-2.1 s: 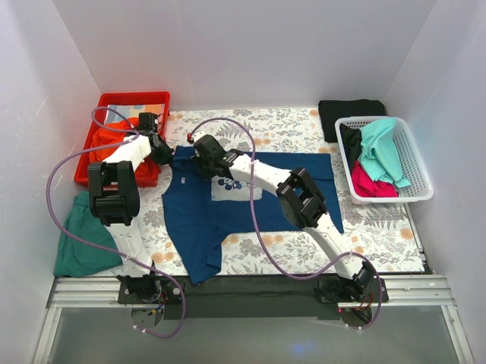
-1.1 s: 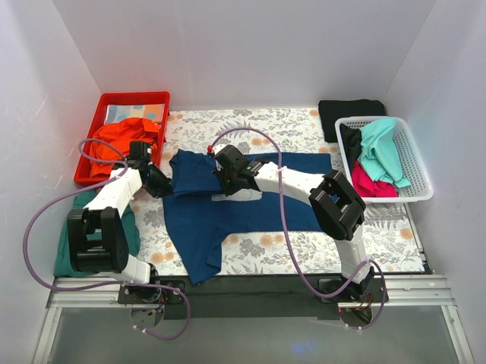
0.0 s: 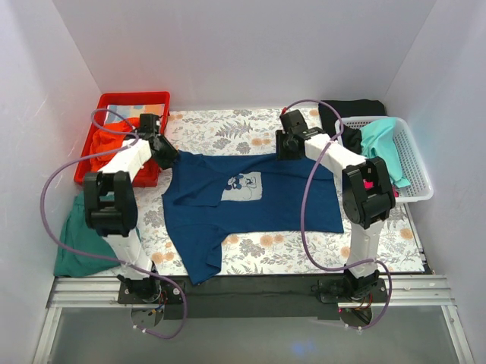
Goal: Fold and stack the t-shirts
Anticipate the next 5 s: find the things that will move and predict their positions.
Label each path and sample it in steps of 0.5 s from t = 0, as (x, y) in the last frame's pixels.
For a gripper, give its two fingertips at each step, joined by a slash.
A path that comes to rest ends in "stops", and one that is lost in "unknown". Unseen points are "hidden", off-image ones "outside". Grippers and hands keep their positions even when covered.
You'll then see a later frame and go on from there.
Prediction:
navy blue t-shirt with white print: (239, 202) (239, 200) (240, 184) (244, 175) stops
robot's left gripper: (174, 165)/(180, 160) (186, 161)/(191, 158) (185, 142)/(189, 138) (181, 138)/(187, 133) (181, 147)/(187, 142) (180, 152)/(186, 147) (177, 152)/(183, 146) (176, 153)/(182, 148) (175, 155)/(181, 149) stops
robot's right gripper: (278, 159)/(286, 158) (281, 164)/(289, 164) (283, 146)/(290, 147) (288, 142)/(296, 142) (230, 156)/(238, 153) (222, 173)/(230, 170) (221, 174)/(229, 172) (220, 175)/(227, 173) (220, 176)/(227, 172) (219, 172)/(226, 168) (216, 169)/(223, 166)

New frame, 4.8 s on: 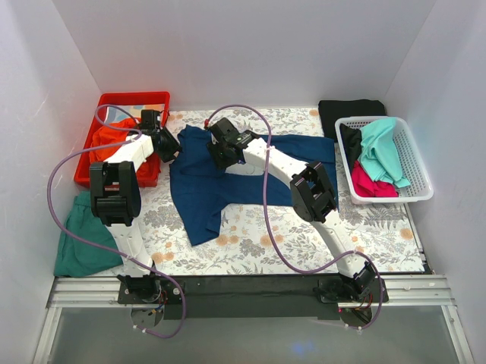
robot's left gripper: (175, 157)/(181, 152) (175, 158)/(182, 152) (170, 158)/(177, 151) (170, 158)/(177, 151) (170, 158)/(177, 151) (171, 157)/(177, 151) (190, 149)/(198, 144) (197, 158)/(204, 152) (188, 158)/(195, 151) (186, 150)/(195, 144) (182, 187)/(193, 180)
robot's right gripper: (217, 168)/(224, 165) (217, 172)/(224, 169) (222, 175)/(223, 175) (222, 173)/(222, 173) (219, 171)/(219, 171) (224, 181)/(232, 177) (274, 159)/(284, 159) (289, 165)/(299, 165) (287, 157)/(296, 157) (292, 153)/(301, 153) (298, 166)/(308, 166)

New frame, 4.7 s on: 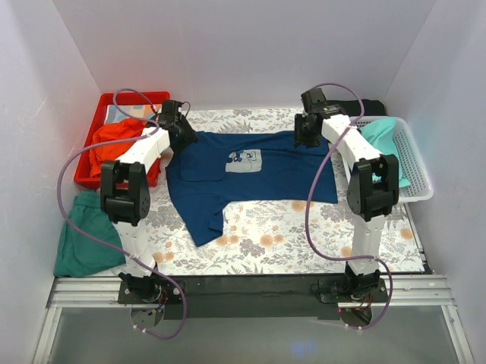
robot's left gripper: (185, 149)/(195, 142) (180, 204)/(192, 196) (184, 234)/(194, 226) (188, 239)/(197, 231) (192, 244)/(200, 237) (196, 244)/(198, 243) (186, 199)/(187, 198) (165, 206)/(166, 204) (165, 213)/(166, 212) stops
robot's right gripper: (296, 146)/(305, 147) (295, 173)/(305, 173) (292, 175)/(302, 175) (294, 180)/(304, 180) (296, 183)/(305, 183) (296, 183)/(305, 183) (307, 188)/(318, 189) (319, 200)/(330, 202) (321, 212)/(332, 214) (322, 211)/(331, 212) (322, 205)/(330, 207)

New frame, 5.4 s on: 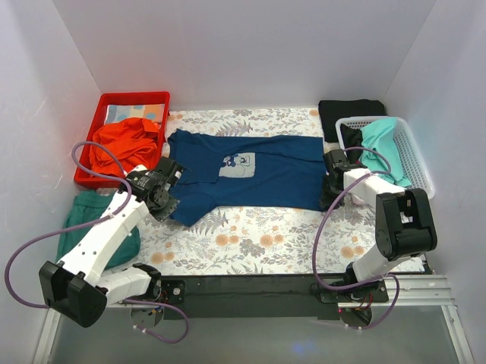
navy blue t-shirt with white print: (245, 173) (245, 180) (246, 185) (245, 176) (245, 171) (245, 168) (245, 169) (245, 169) (245, 170) (249, 179) (254, 181)
robot's left gripper: (167, 214)/(169, 213) (164, 220)/(165, 219) (175, 210)/(176, 209) (164, 169)/(166, 168) (165, 155)/(166, 154) (166, 151)/(169, 149) (168, 156)/(183, 146) (169, 186)/(185, 175) (168, 199)/(183, 188) (159, 210)/(176, 201) (169, 182)/(186, 171)
robot's right gripper: (324, 208)/(326, 209) (330, 215)/(330, 215) (329, 205)/(329, 205) (325, 187)/(325, 187) (326, 174)/(326, 174) (320, 163)/(325, 165) (310, 154)/(318, 156) (287, 169)/(293, 169) (291, 177)/(296, 177) (303, 189)/(308, 189) (307, 192)/(311, 192)

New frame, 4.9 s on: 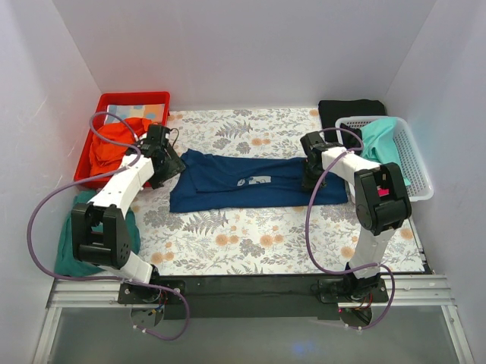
robot's left gripper: (163, 185)/(180, 174) (186, 189)/(201, 178) (196, 190)/(204, 185) (200, 191)/(201, 191) (206, 157)/(207, 156) (226, 160)/(227, 159) (221, 166)/(229, 165) (207, 164)/(221, 161) (188, 207)/(202, 202) (179, 211)/(192, 205) (185, 175)/(198, 169)
robot's right gripper: (307, 192)/(311, 192) (301, 171)/(306, 171) (301, 168)/(306, 168) (301, 168)/(306, 169) (302, 169)/(307, 170) (302, 170)/(307, 171) (302, 171)/(306, 172) (301, 177)/(306, 178) (303, 199)/(308, 199) (305, 202)/(310, 202) (309, 200)/(314, 199)

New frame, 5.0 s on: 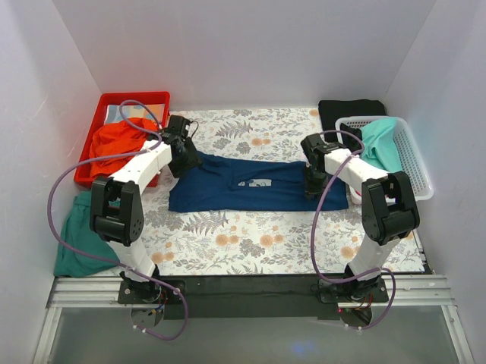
navy blue t-shirt with white print: (254, 184) (256, 181) (259, 160) (262, 158) (258, 168) (257, 169) (257, 169) (256, 169) (257, 184) stops
robot's left gripper: (185, 175)/(198, 169) (195, 169)/(207, 163) (207, 132)/(216, 124) (218, 123)/(225, 115) (211, 107)/(219, 98) (208, 108)/(217, 100) (205, 124)/(216, 115) (209, 132)/(221, 124) (208, 126)/(220, 118) (232, 141)/(245, 135) (229, 163)/(242, 156)
robot's right gripper: (309, 199)/(314, 199) (304, 179)/(309, 179) (301, 180)/(306, 179) (301, 203)/(306, 202) (278, 226)/(282, 224) (240, 239)/(244, 236) (285, 230)/(291, 228) (286, 221)/(292, 219) (273, 252)/(278, 249) (241, 260)/(245, 256) (273, 227)/(280, 224)

